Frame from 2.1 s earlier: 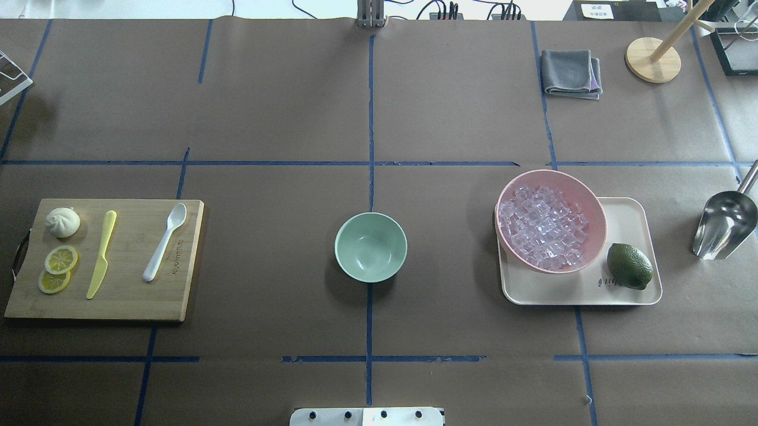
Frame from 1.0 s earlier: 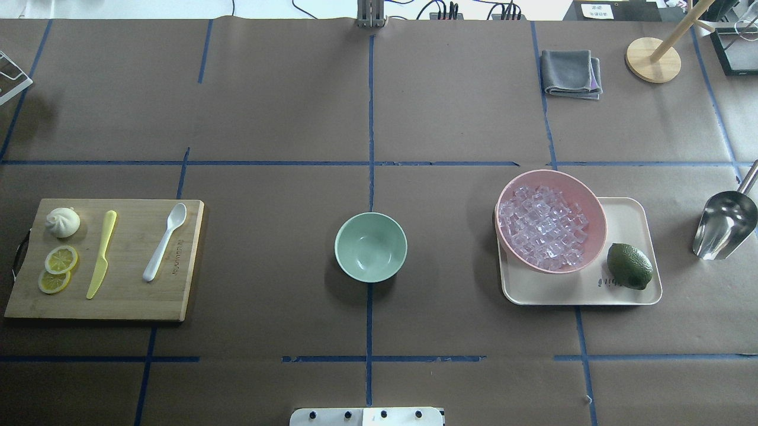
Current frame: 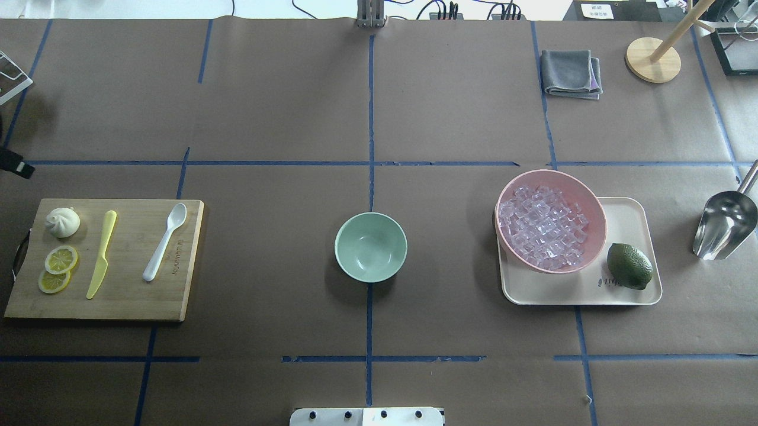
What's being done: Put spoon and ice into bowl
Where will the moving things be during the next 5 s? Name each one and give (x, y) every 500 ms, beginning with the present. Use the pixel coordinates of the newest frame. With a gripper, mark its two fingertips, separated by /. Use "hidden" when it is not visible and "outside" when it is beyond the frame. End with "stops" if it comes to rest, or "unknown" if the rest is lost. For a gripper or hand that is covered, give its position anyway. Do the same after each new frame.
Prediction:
white plastic spoon: (165, 240) (165, 240) (165, 240) (165, 240) (165, 240) (165, 240) (165, 240) (165, 240) (165, 239) (196, 230) (243, 216)
robot's left gripper: outside/(25, 172) (72, 190)/(114, 199) (119, 214)/(160, 225) (139, 225)/(173, 235) (148, 232)/(178, 242) (149, 234)/(178, 244) (152, 236)/(176, 244) (152, 237)/(176, 244) (162, 239)/(168, 241) (177, 231)/(184, 233) (232, 210)/(239, 210)

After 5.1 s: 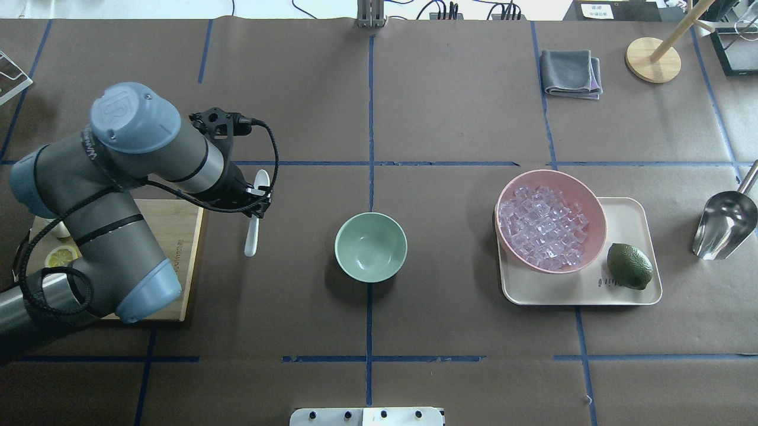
white plastic spoon: (256, 212) (328, 248) (361, 258) (364, 260) stops
robot's left gripper: (253, 213)/(260, 213) (327, 251)/(334, 252) (359, 258)/(367, 259) (341, 250)/(382, 256) (267, 208)/(310, 213) (93, 160)/(129, 174) outside outside outside stops
robot's right gripper: outside outside outside outside outside outside outside outside (685, 162)/(732, 157) (588, 186)/(631, 176) (538, 218)/(579, 205)

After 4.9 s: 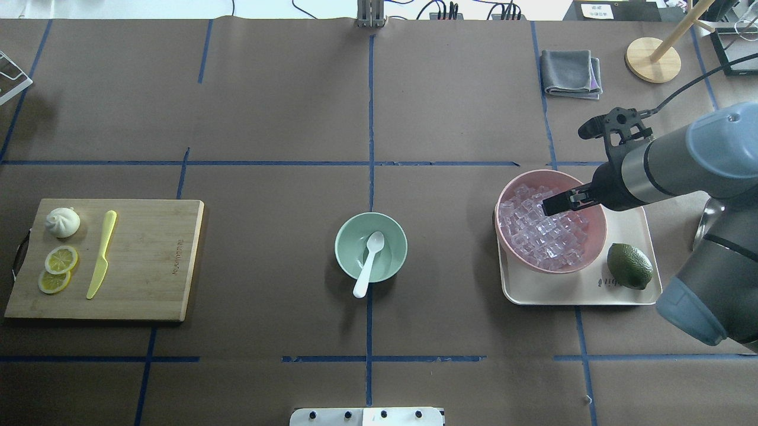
clear ice cube: (533, 226) (533, 226) (533, 226) (533, 225) (513, 213) (477, 193) hidden hidden hidden hidden (372, 260)
robot's right gripper: (545, 210)/(586, 198) (530, 232)/(569, 219) (530, 238)/(559, 228) (530, 230)/(542, 226) (521, 216)/(533, 213) (457, 205)/(471, 205) (381, 241)/(395, 243) (369, 255)/(382, 256) (363, 255)/(389, 257) (361, 230)/(408, 232) (446, 162)/(492, 159)

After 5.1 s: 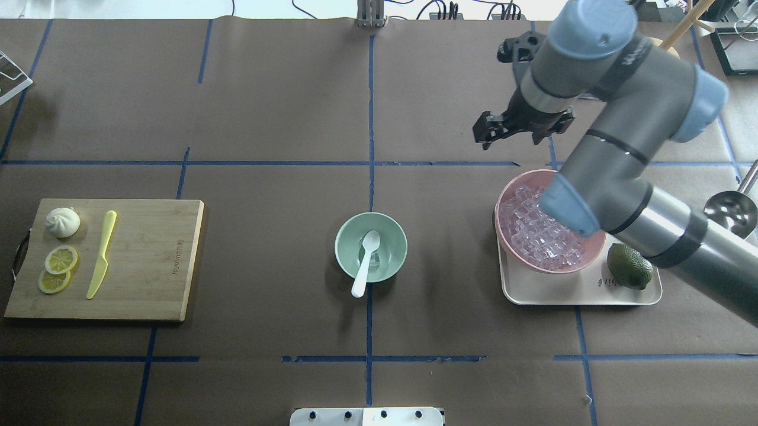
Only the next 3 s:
robot's right gripper: (483, 147)/(529, 142) (622, 133)/(667, 121) (734, 172)/outside outside outside outside outside

